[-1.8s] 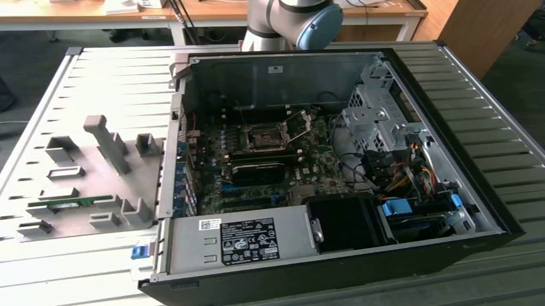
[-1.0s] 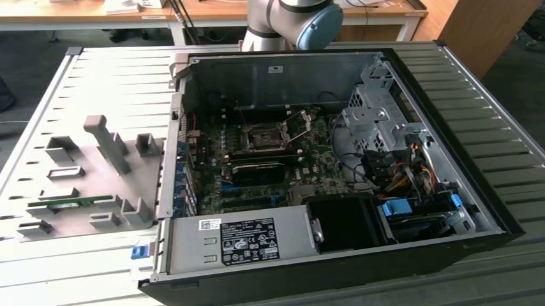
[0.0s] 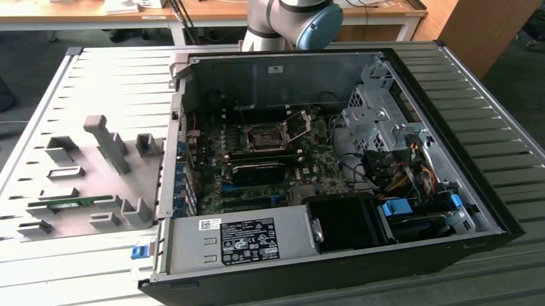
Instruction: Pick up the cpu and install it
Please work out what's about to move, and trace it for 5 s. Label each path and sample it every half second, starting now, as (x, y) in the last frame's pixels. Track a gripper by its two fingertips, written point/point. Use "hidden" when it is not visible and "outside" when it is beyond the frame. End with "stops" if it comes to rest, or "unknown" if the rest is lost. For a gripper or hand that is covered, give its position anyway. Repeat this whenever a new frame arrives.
square silver CPU: hidden hidden hidden hidden hidden hidden (5, 68) (28, 71) (49, 73) (70, 75) (90, 77)
gripper: outside outside outside outside outside (10, 83)/outside (32, 83)/outside (53, 84)/(15, 87) (74, 86)/(37, 88) (94, 87)/(58, 89) (114, 88)/(78, 90)

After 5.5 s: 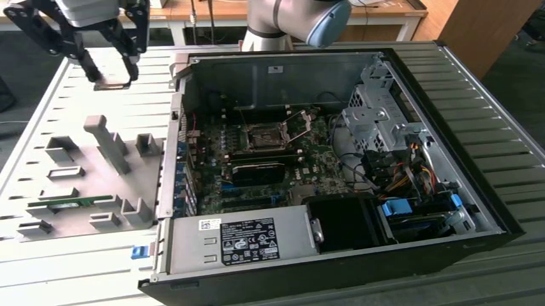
square silver CPU: (111, 79) (131, 79) (150, 79) (168, 79) (185, 80) (202, 80) (219, 81) (237, 81) (251, 82) (264, 83) (277, 83)
gripper: (132, 88)/(97, 90) (150, 88)/(116, 90) (168, 88)/(134, 90) (185, 88)/(152, 90) (202, 88)/(169, 90) (218, 87)/(186, 90) (234, 87)/(203, 89) (249, 87)/(219, 89) (265, 87)/(235, 89) (278, 87)/(249, 89) (291, 87)/(262, 89)

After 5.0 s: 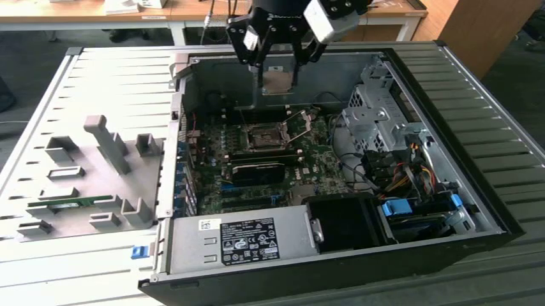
square silver CPU: (277, 83) (290, 83) (300, 84) (311, 84) (320, 85) (329, 85) (339, 86) (348, 87) (358, 87) (366, 88) (373, 88)
gripper: (291, 87)/(262, 89) (302, 87)/(273, 89) (313, 87)/(285, 89) (323, 87)/(296, 89) (334, 87)/(306, 89) (343, 87)/(316, 89) (353, 87)/(326, 89) (361, 87)/(335, 90) (370, 88)/(343, 90) (377, 88)/(352, 90) (386, 88)/(360, 90)

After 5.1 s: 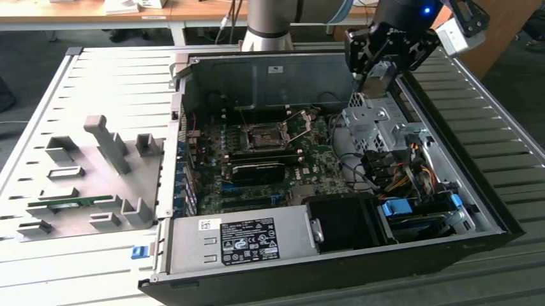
square silver CPU: (374, 88) (367, 88) (359, 88) (346, 88) (333, 88) (328, 88) (319, 87) (308, 86) (301, 86) (293, 86) (286, 86)
gripper: (386, 88)/(361, 90) (384, 88)/(358, 90) (371, 89)/(345, 91) (358, 89)/(332, 92) (344, 89)/(318, 92) (338, 90)/(312, 92) (335, 90)/(308, 92) (322, 89)/(295, 91) (312, 86)/(286, 88) (298, 88)/(272, 90) (296, 90)/(270, 92)

